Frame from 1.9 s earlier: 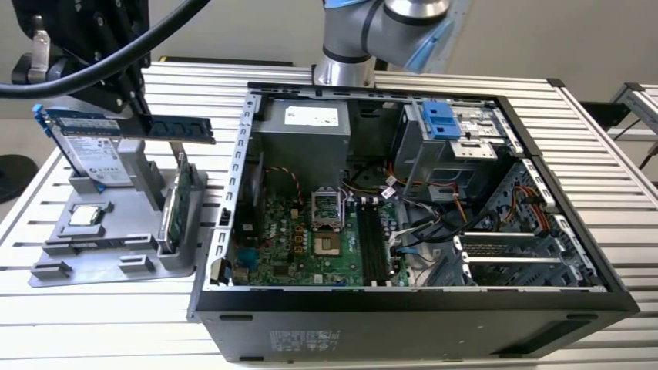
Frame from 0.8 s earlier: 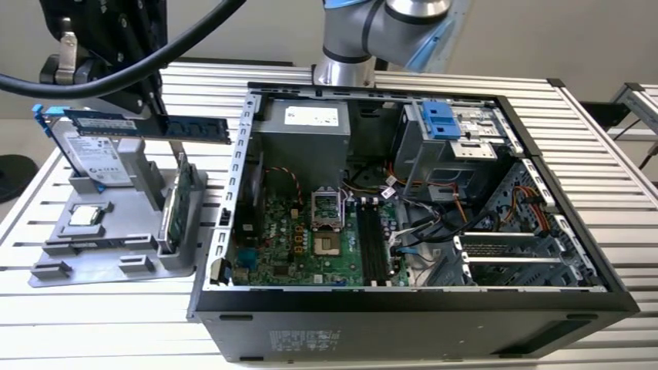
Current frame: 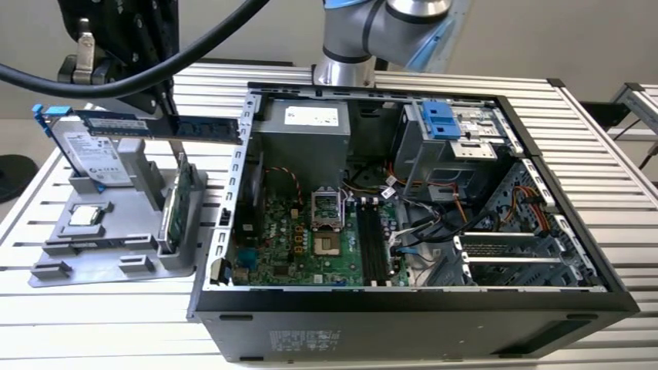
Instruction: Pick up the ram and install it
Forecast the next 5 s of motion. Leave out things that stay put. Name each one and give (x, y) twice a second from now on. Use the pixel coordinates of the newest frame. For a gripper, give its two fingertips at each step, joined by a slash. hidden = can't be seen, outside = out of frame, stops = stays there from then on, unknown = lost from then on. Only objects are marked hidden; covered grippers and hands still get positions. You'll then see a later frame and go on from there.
RAM stick: (159, 126) (165, 126) (171, 126) (177, 126) (184, 127) (191, 127) (200, 127) (207, 127) (213, 128) (220, 128) (225, 128)
gripper: (168, 132)/(168, 132) (175, 132)/(175, 132) (181, 132)/(181, 132) (188, 132)/(188, 132) (195, 132)/(195, 132) (202, 132)/(202, 132) (208, 132)/(208, 132) (215, 132)/(215, 132) (221, 132)/(221, 132) (227, 132)/(227, 132) (233, 133)/(233, 133)

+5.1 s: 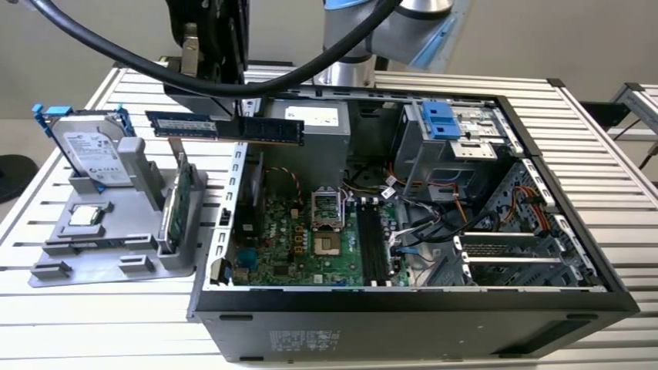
RAM stick: (226, 128) (232, 128) (238, 128) (244, 128) (248, 128) (252, 128) (259, 128) (265, 128) (269, 128) (272, 129) (276, 129)
gripper: (234, 133)/(234, 133) (239, 133)/(239, 133) (245, 133)/(245, 133) (250, 133)/(250, 133) (255, 133)/(255, 133) (260, 133)/(260, 133) (265, 133)/(265, 133) (270, 133)/(270, 133) (275, 133)/(275, 133) (277, 133)/(277, 133) (282, 133)/(282, 133)

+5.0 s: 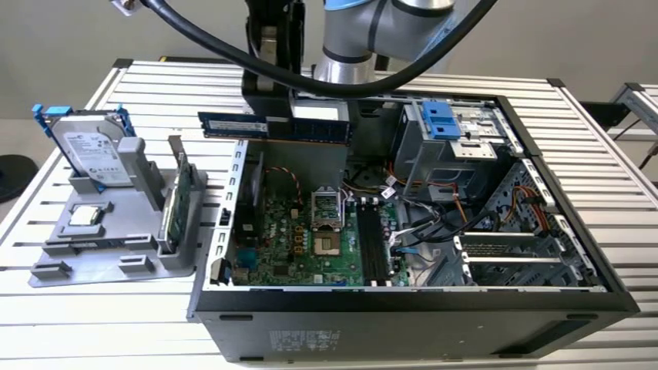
RAM stick: (276, 129) (283, 129) (286, 129) (289, 129) (291, 129) (295, 129) (298, 129) stops
gripper: (282, 133)/(282, 133) (287, 133)/(287, 133) (290, 133)/(290, 133) (293, 133)/(293, 133) (296, 133)/(296, 133) (299, 133)/(299, 133) (302, 133)/(302, 133) stops

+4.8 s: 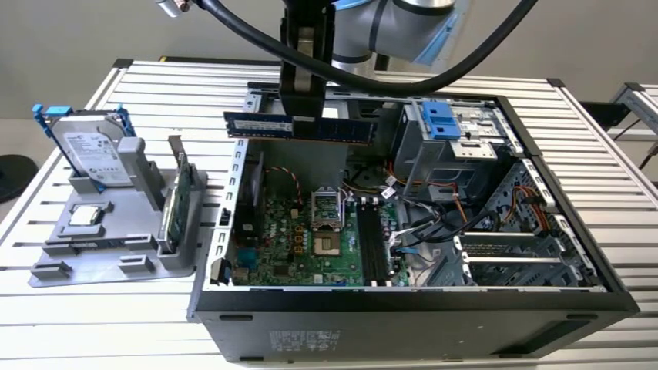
RAM stick: (301, 128) (301, 127) (301, 127) (301, 127) (302, 128) (309, 127) (315, 126) (321, 124) (327, 123) (330, 123) (334, 123)
gripper: (305, 132)/(305, 132) (305, 132)/(305, 132) (305, 131)/(305, 131) (305, 131)/(305, 131) (306, 132)/(306, 132) (313, 131)/(313, 131) (321, 130)/(321, 130) (327, 129)/(327, 129) (332, 128)/(332, 128) (335, 127)/(335, 127) (339, 127)/(339, 127)

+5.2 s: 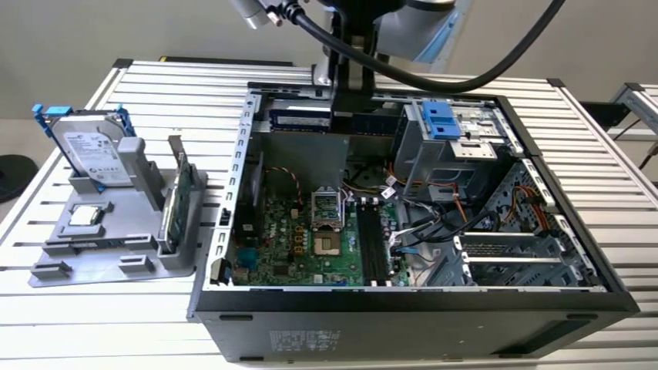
RAM stick: (335, 123) (338, 123) (341, 122) (344, 122) (347, 121) (350, 121) (350, 122) (350, 123) stops
gripper: (340, 127)/(340, 127) (343, 126)/(343, 126) (345, 126)/(345, 126) (348, 125)/(348, 125) (350, 125)/(350, 125) (352, 124)/(352, 124) (353, 124)/(353, 124) (353, 124)/(353, 124) (353, 124)/(353, 124) (354, 127)/(354, 127) (356, 131)/(356, 131)

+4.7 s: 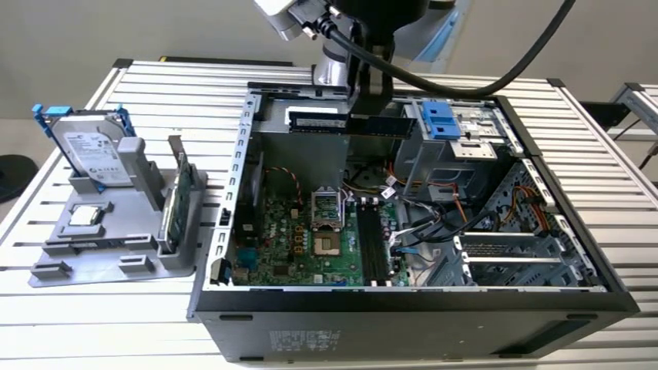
RAM stick: (352, 125) (353, 128) (354, 131) (355, 133) (357, 136) (357, 139) (358, 142) (358, 145) (359, 147) stops
gripper: (355, 129)/(355, 129) (357, 132)/(357, 132) (358, 135)/(358, 135) (359, 138)/(359, 138) (360, 140)/(360, 140) (360, 143)/(360, 143) (361, 145)/(361, 145) (361, 147)/(361, 147) (362, 150)/(362, 150) stops

